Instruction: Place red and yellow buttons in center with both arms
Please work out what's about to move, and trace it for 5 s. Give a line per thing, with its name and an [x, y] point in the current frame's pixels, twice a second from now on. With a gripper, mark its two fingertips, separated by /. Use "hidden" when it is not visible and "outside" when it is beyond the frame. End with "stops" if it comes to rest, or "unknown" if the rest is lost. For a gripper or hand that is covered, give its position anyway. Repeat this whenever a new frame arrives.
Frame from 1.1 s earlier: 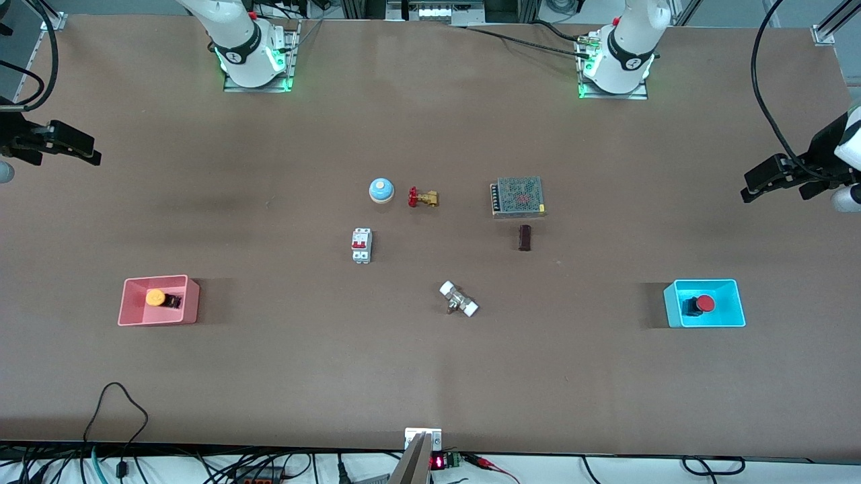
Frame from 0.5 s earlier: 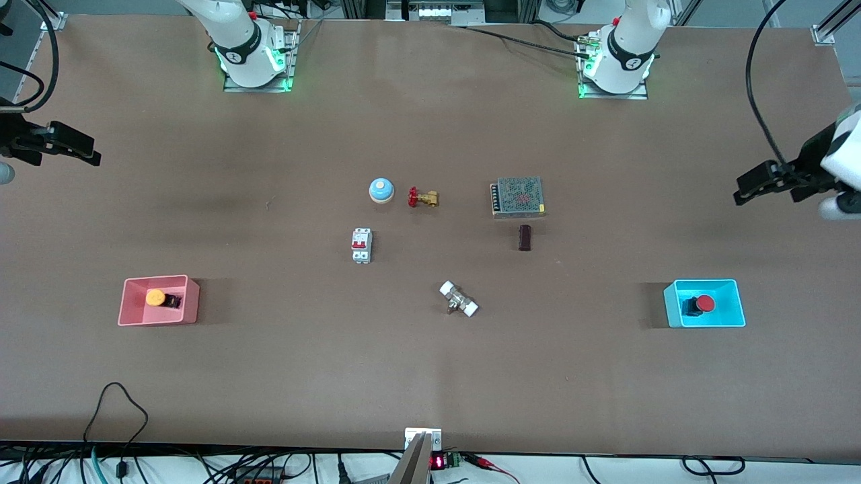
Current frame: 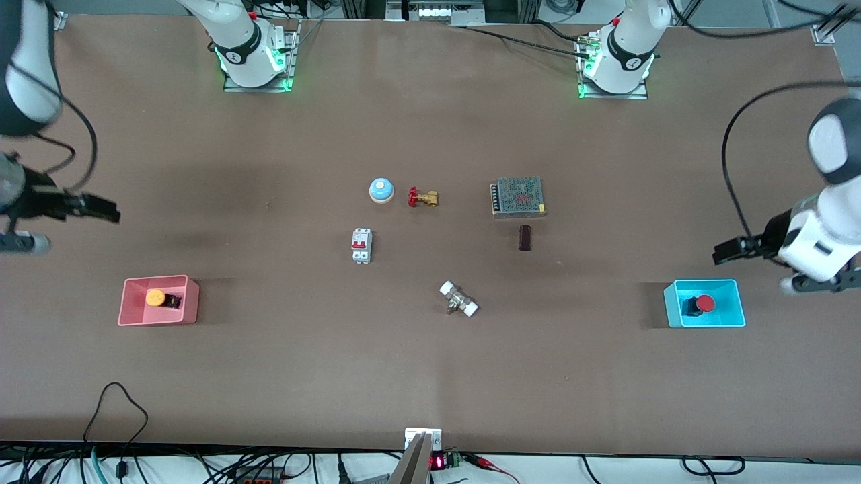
yellow push button: [163, 298] [163, 298] [163, 298] [163, 298] [163, 298] [163, 298] [156, 301] [164, 282] [241, 264] [279, 258] [309, 254]
red push button: [700, 305] [700, 305] [700, 305] [700, 305] [700, 305] [720, 304] [692, 296] [620, 285] [566, 282] [555, 283] [549, 284]
robot's left gripper: [717, 259]/[762, 255] [699, 290]/[740, 285] [695, 306]/[734, 301] [687, 306]/[723, 302] [693, 305]/[711, 303] [714, 306]/[732, 305] [688, 294]/[706, 292] [611, 286]/[628, 282] [559, 282]/[575, 277] [547, 284]/[562, 278] [541, 287]/[565, 279]
robot's right gripper: [66, 215]/[115, 217] [110, 275]/[152, 277] [121, 297]/[161, 298] [130, 297]/[169, 299] [136, 299]/[166, 300] [145, 300]/[162, 301] [137, 305]/[155, 304] [139, 286]/[158, 284] [224, 268]/[243, 267] [284, 255]/[302, 254] [289, 258]/[306, 257]

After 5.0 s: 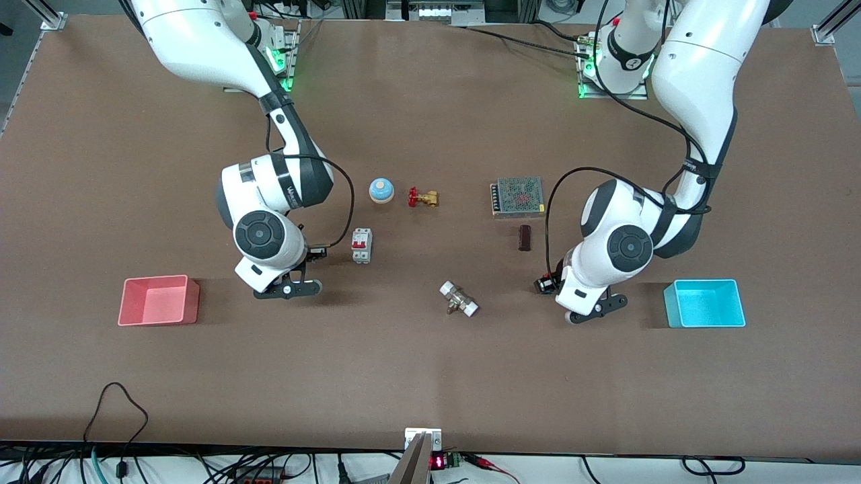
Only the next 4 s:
robot's left gripper: [541, 286]/[563, 278] [575, 306]/[610, 290] [630, 290]/[670, 278] [688, 261]/[733, 256] [724, 235]/[774, 232] [728, 215]/[781, 213] [736, 208]/[790, 205] [747, 201]/[802, 199] [749, 198]/[804, 196]
robot's right gripper: [290, 257]/[306, 257] [291, 260]/[307, 260] [289, 263]/[309, 263] [270, 260]/[311, 262] [206, 242]/[253, 248] [111, 226]/[161, 234] [42, 203]/[96, 206] [50, 177]/[104, 179] [53, 176]/[106, 177]

